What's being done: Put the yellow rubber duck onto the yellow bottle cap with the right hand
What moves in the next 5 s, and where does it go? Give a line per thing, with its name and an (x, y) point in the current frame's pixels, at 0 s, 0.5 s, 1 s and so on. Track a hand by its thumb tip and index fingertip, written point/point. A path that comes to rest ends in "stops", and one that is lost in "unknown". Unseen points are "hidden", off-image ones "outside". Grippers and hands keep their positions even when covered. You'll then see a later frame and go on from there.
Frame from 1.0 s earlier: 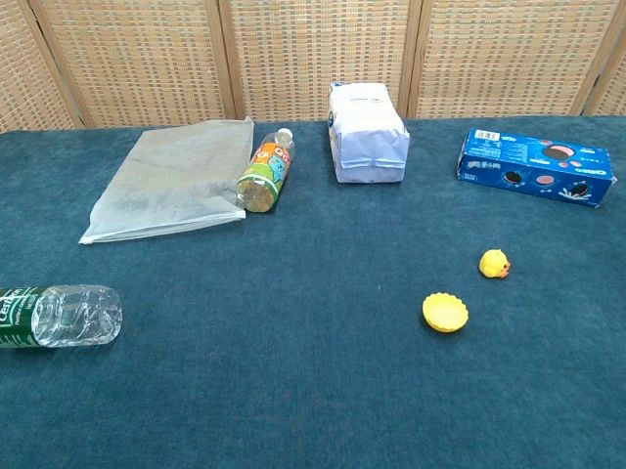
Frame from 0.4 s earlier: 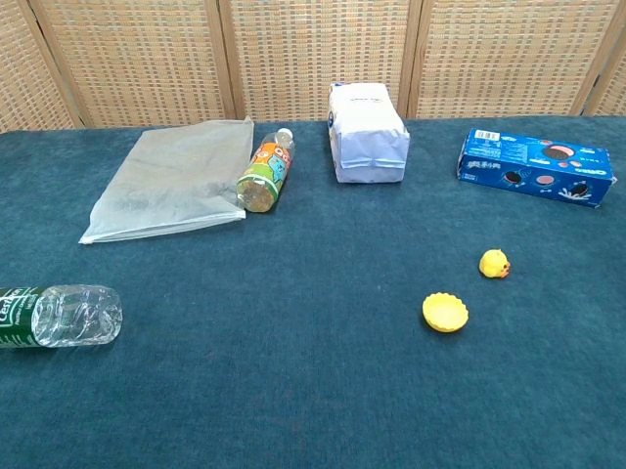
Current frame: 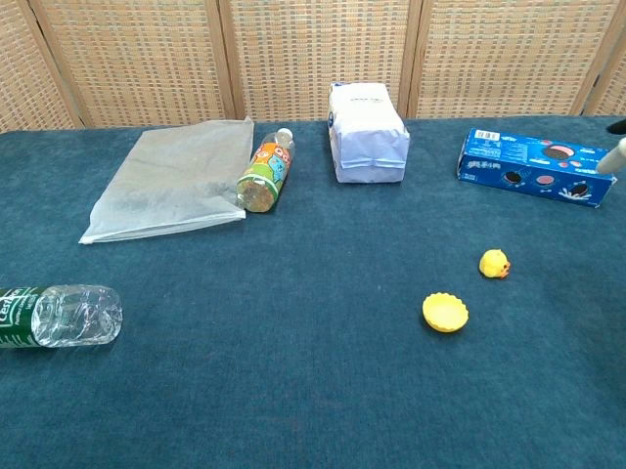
yellow rubber duck: (494, 264) (494, 264) (494, 264) (495, 264) (493, 265) (476, 259) (438, 277) (433, 298) (442, 306) stops
right five-fingered robot hand: (624, 215)/(600, 170) (496, 250)/(469, 208) (490, 273)/(471, 239) (501, 276)/(486, 249) (502, 277)/(491, 253) (486, 271)/(473, 246) (451, 289)/(433, 261) (446, 309)/(427, 282) (456, 314)/(431, 282) (471, 304)/(432, 256) (539, 219)/(516, 164)

